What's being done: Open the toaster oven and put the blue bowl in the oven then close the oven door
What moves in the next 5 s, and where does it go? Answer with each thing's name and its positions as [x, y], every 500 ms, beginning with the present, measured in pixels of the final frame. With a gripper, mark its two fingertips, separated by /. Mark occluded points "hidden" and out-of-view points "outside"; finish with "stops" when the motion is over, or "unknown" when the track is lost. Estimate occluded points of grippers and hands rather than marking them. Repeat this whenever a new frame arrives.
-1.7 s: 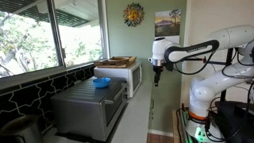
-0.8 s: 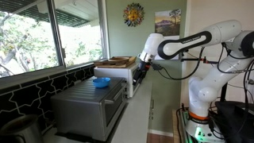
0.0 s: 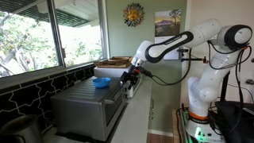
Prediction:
toaster oven door: [115, 106] [115, 106] [116, 106] [118, 107] [119, 108] [119, 108] [119, 107] [118, 107] [117, 106] [118, 107] [120, 108]
gripper: [129, 89]/[121, 88] [129, 91]/[121, 89] [129, 91]/[122, 90] [136, 96]/[128, 96] [136, 96]/[129, 96] [138, 98]/[130, 97] [138, 100]/[129, 96] [138, 100]/[128, 94] [135, 97]/[126, 89] [138, 100]/[129, 93] [140, 100]/[131, 93]

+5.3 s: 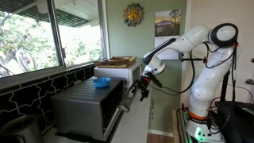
toaster oven door: [120, 108] [124, 111] [127, 115] [129, 118] [129, 120] stops
gripper: [141, 101]/[133, 94] [148, 105]/[140, 98] [155, 110]/[147, 105] [155, 106]/[148, 102] [154, 96]/[148, 94] [148, 87]/[142, 87] [135, 81]/[126, 79] [122, 79]/[112, 77] [114, 79]/[105, 78] [108, 81]/[105, 80] [108, 79]/[108, 79]

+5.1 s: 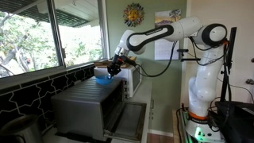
blue bowl: [104, 80] [113, 88] [122, 95] [130, 102] [127, 101] [124, 99] [122, 98] [120, 97] [118, 96] [115, 96] [114, 97]
gripper: [110, 79]/[110, 79] [122, 84]/[122, 84] [133, 96]/[133, 96] [133, 100]/[133, 100] [129, 96]/[129, 96] [128, 96]/[128, 96] [128, 98]/[128, 98] [126, 96]/[126, 96] [125, 97]/[124, 96] [122, 96]/[121, 96] [123, 97]/[118, 95]

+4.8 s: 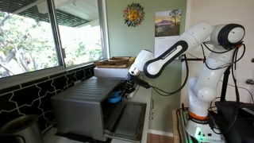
gripper: [122, 97]/[119, 95] [126, 98]/[117, 95] [126, 97]/[116, 93] [126, 95]/[117, 93] [125, 91]/[119, 90] [130, 91]/[126, 90] [137, 91]/[135, 90] [140, 98]/[140, 95] [144, 107]/[145, 103] [145, 108]/[145, 103] [143, 105]/[144, 97]

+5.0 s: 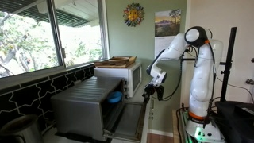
toaster oven door: [129, 120] [128, 117] [126, 114] [123, 111] [122, 110] stops
gripper: [143, 105]/[144, 97] [144, 102]/[145, 93] [143, 97]/[145, 87] [140, 92]/[143, 82] [137, 87]/[140, 76] [135, 84]/[139, 74] [134, 84]/[137, 74] [135, 81]/[136, 72] [138, 84]/[137, 75] [140, 89]/[139, 80] [139, 90]/[137, 81]

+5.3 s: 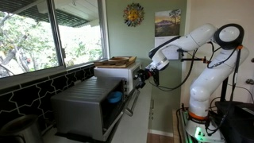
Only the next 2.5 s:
toaster oven door: [122, 110] [118, 107] [115, 106] stops
gripper: [136, 89]/[134, 81] [132, 88]/[129, 79] [131, 89]/[128, 81] [135, 86]/[132, 80] [146, 80]/[144, 74] [153, 76]/[153, 72]

